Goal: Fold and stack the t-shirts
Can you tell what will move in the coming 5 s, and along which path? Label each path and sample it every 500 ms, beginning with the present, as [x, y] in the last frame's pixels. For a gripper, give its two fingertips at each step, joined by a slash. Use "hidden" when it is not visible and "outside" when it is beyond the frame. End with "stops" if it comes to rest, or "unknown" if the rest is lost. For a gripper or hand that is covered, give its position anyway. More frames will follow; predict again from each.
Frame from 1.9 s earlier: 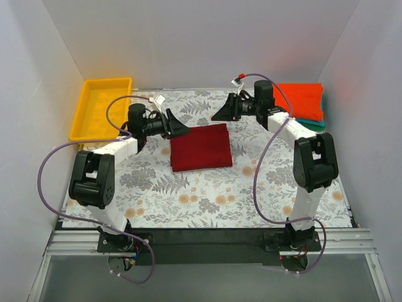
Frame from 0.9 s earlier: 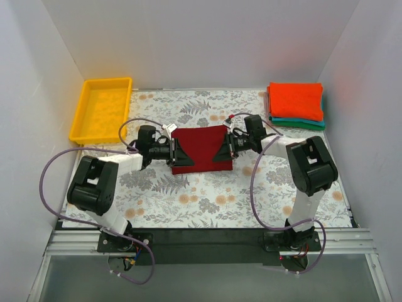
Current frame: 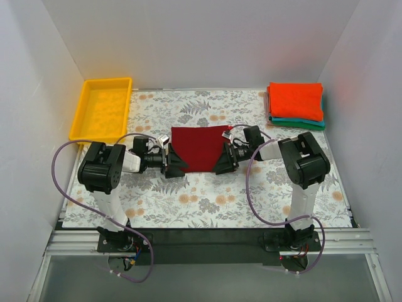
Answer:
robot's left gripper: [184, 174]/[188, 166] [187, 139]/[191, 135] [186, 130]/[191, 123] [177, 128]/[181, 121] [188, 116]/[197, 121] [218, 160]/[220, 169] [226, 165]/[226, 174] [230, 164]/[230, 169] [231, 162]/[232, 163] [234, 153]/[234, 155] [235, 154]/[235, 155]
robot's right gripper: [212, 170]/[216, 172] [209, 134]/[212, 133] [210, 127]/[215, 129] [215, 120]/[219, 123] [241, 108]/[248, 110] [246, 135]/[254, 141] [247, 138]/[254, 147] [247, 142]/[253, 151] [241, 147]/[246, 155] [226, 146]/[232, 156] [220, 140]/[225, 147]

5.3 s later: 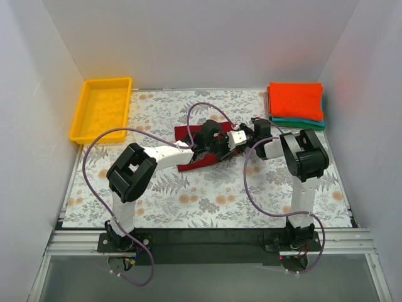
dark red folded t-shirt: [205, 145] [205, 145] [222, 132] [240, 117] [253, 105] [261, 95] [265, 85] [278, 83] [290, 87] [296, 95] [298, 101]
robot's left gripper: [235, 154]/[235, 155] [235, 154]/[235, 155] [213, 142]/[219, 150] [195, 153]/[207, 167] [193, 155]/[206, 169] [192, 157]/[205, 171] [192, 157]/[204, 171] [192, 158]/[205, 172] [192, 159]/[204, 174] stops
robot's right gripper: [220, 139]/[223, 144] [221, 140]/[222, 142] [224, 126]/[224, 126] [254, 103]/[254, 103] [263, 92]/[263, 92] [266, 80]/[266, 80] [271, 71]/[271, 71] [289, 68]/[289, 68] [302, 75]/[302, 75] [313, 80]/[313, 80] [310, 83]/[328, 78]

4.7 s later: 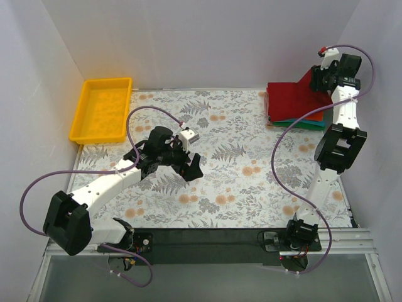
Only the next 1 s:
robot's left gripper: [191, 161]/[204, 175] [186, 160]/[201, 172] [157, 135]/[174, 134]
robot's right gripper: [310, 84]/[320, 82] [308, 82]/[327, 77] [274, 97]/[291, 88]

